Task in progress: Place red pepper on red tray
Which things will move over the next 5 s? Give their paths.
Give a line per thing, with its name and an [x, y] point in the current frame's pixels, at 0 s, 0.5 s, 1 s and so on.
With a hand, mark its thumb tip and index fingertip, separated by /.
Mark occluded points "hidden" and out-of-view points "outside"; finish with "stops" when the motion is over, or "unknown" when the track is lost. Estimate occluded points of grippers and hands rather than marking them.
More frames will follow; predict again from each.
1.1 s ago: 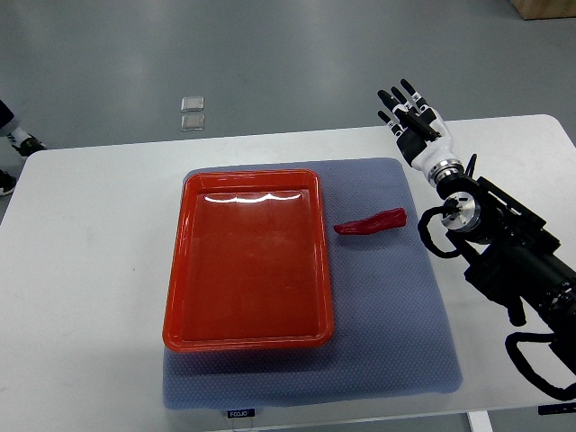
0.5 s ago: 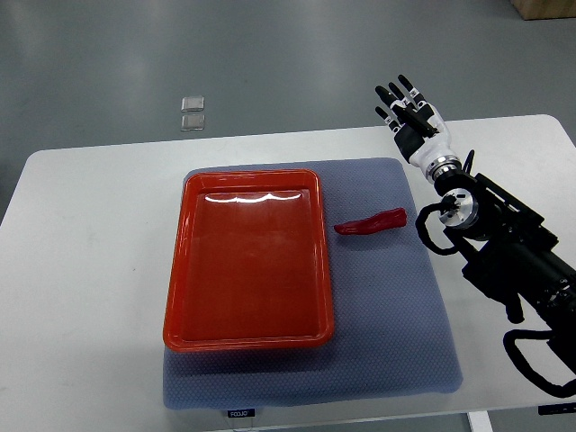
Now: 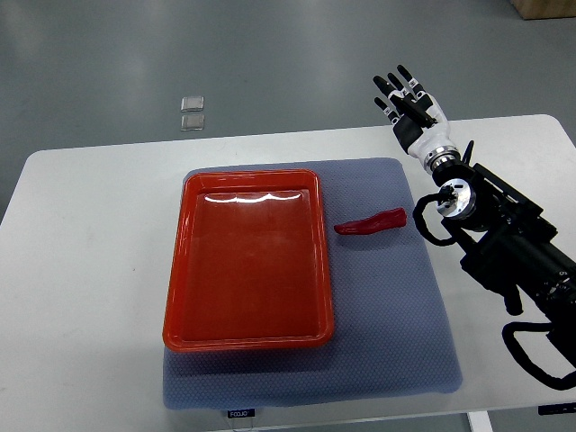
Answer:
red pepper: [371, 222] [371, 222] [371, 222] [371, 222] [371, 222] [371, 222] [371, 222] [371, 222] [371, 222] [371, 222] [368, 210]
black and white robot hand: [375, 78]/[400, 67] [361, 48]/[389, 27] [309, 59]/[331, 14] [295, 120]/[288, 62] [341, 185]/[305, 134] [397, 223]/[357, 181] [392, 229]/[357, 185] [379, 235]/[347, 192] [376, 238]/[344, 203] [377, 235]/[353, 216] [376, 221]/[358, 206]

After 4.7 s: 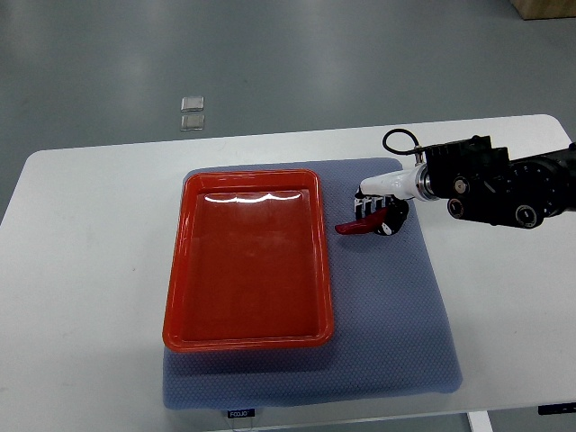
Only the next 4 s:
red pepper: [371, 221] [366, 202] [306, 169] [265, 204] [275, 230] stops
black and white robot hand: [379, 232]/[358, 218] [374, 213]/[358, 197] [319, 181]/[300, 164] [275, 214]/[257, 198] [278, 229]/[243, 190] [275, 196]/[246, 144] [292, 127]/[302, 76] [359, 74]/[385, 57] [401, 68]/[423, 64]

